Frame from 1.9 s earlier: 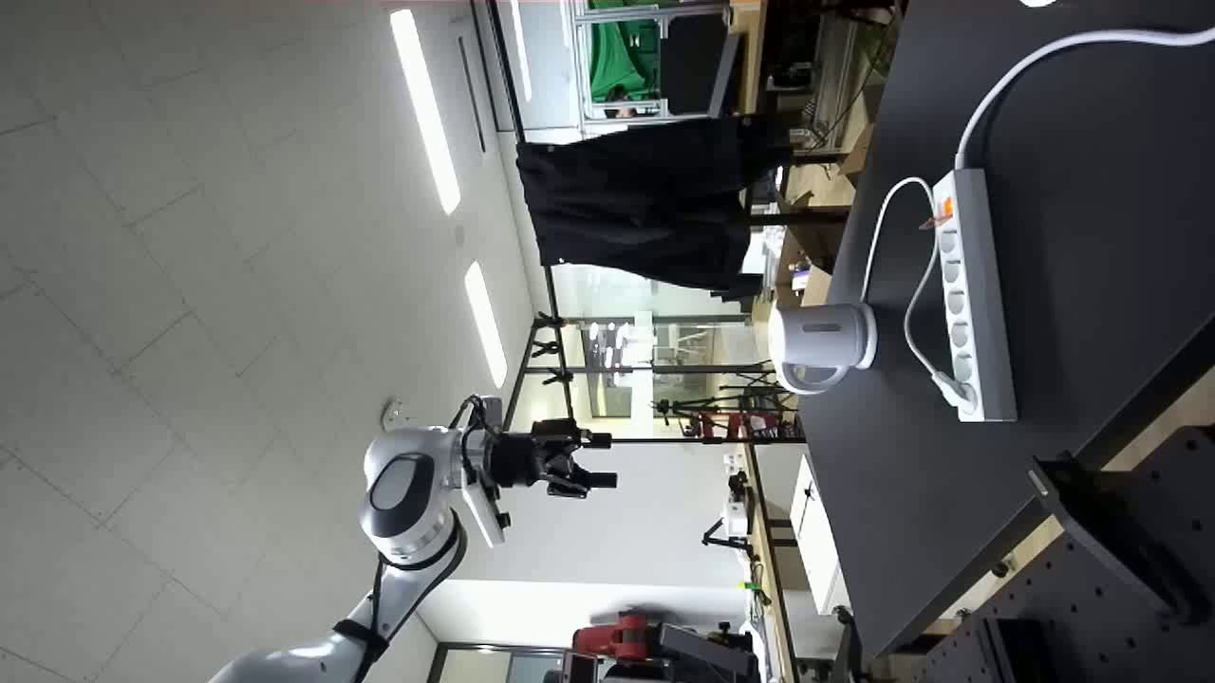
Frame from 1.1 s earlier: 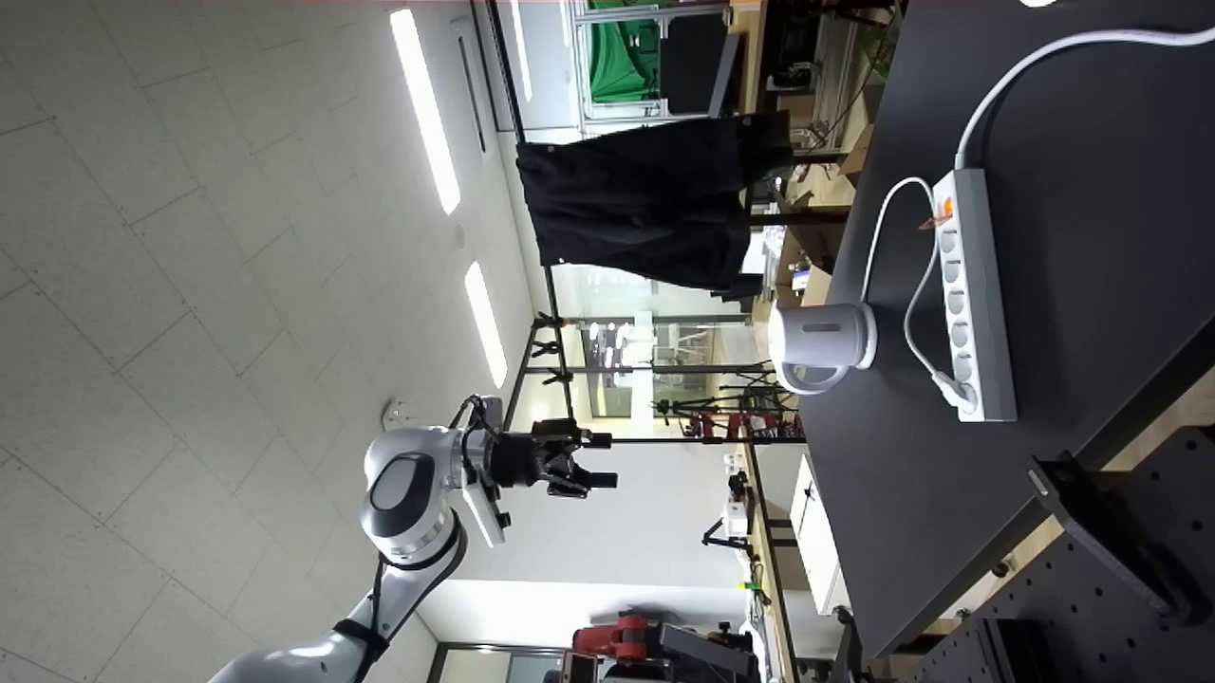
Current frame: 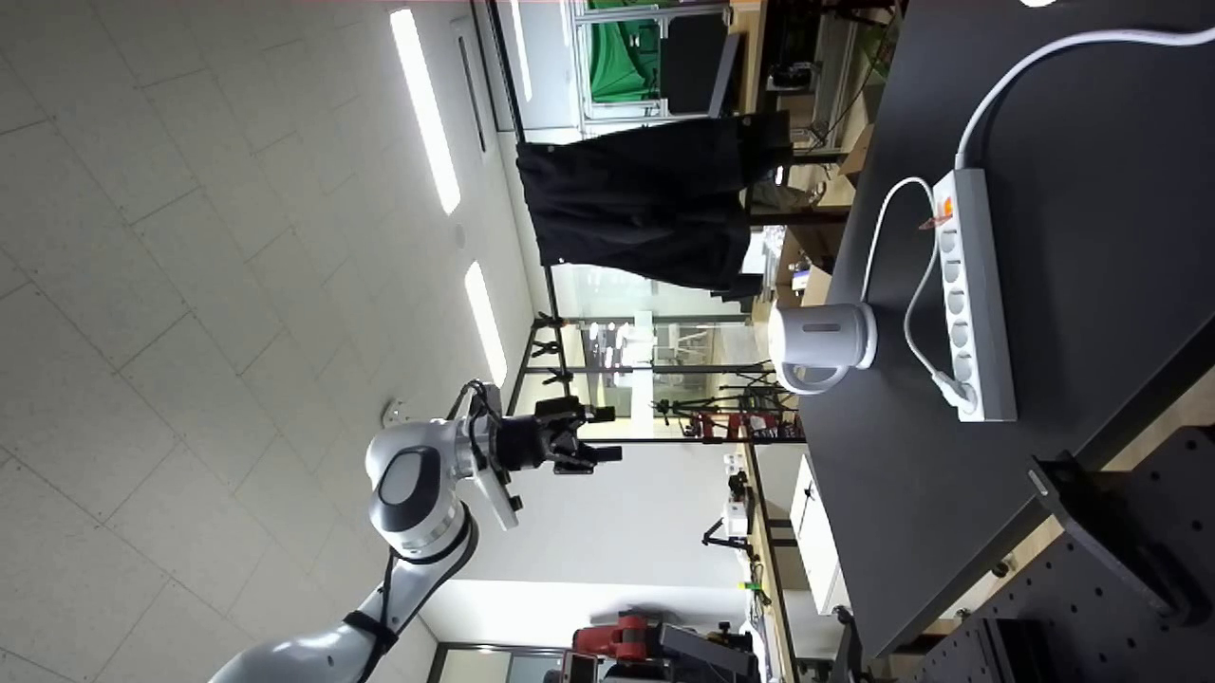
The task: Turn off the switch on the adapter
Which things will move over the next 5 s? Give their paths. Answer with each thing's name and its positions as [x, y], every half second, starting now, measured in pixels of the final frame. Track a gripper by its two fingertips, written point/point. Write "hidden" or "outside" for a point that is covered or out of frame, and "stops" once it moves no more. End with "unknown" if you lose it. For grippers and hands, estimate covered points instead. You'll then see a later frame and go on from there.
gripper: [614, 414]/[621, 452] [653, 314]/[662, 351] [730, 247]/[736, 275] [790, 225]/[792, 236] [792, 221]/[794, 231] [795, 226]/[796, 229] [802, 220]/[802, 220] [848, 208]/[848, 209] [890, 200]/[890, 200] [913, 199]/[912, 199] [912, 198]/[911, 198]

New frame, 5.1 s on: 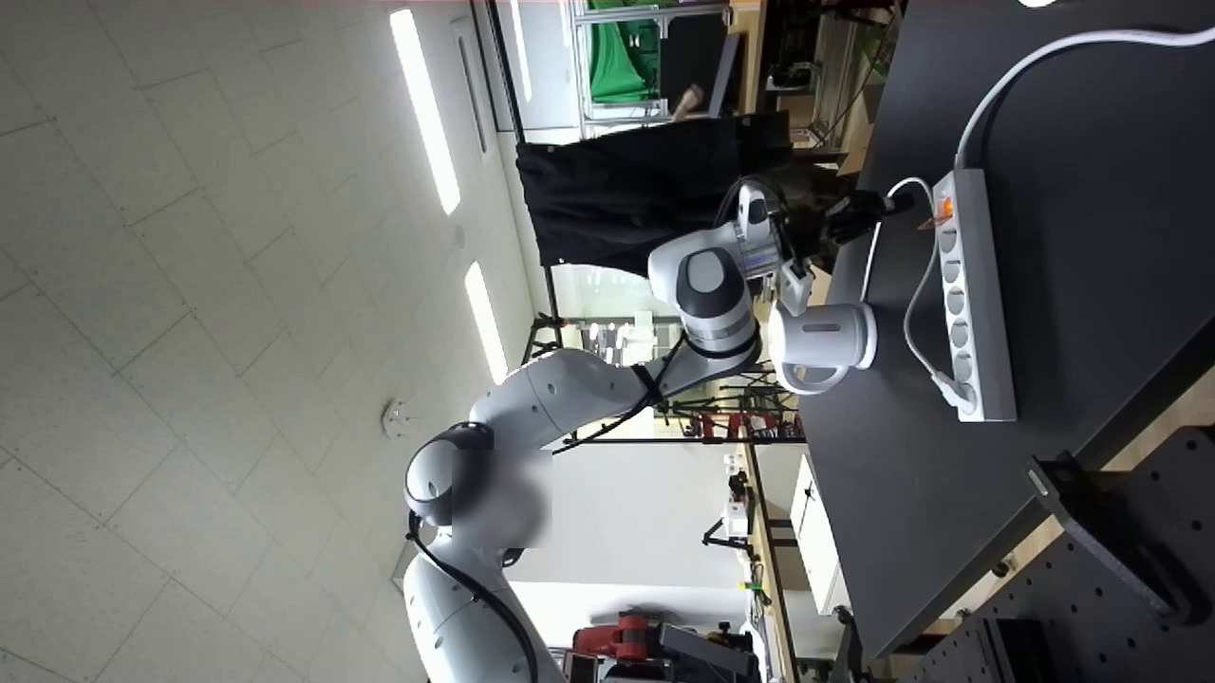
gripper: [912, 198]/[911, 198] [912, 198]/[912, 198] [919, 199]/[919, 199] [933, 202]/[933, 202] [941, 201]/[941, 202] [945, 201]/[945, 201] [946, 194]/[946, 194] [947, 183]/[947, 183] [947, 181]/[946, 181] [913, 181]/[913, 181] [884, 193]/[871, 204]

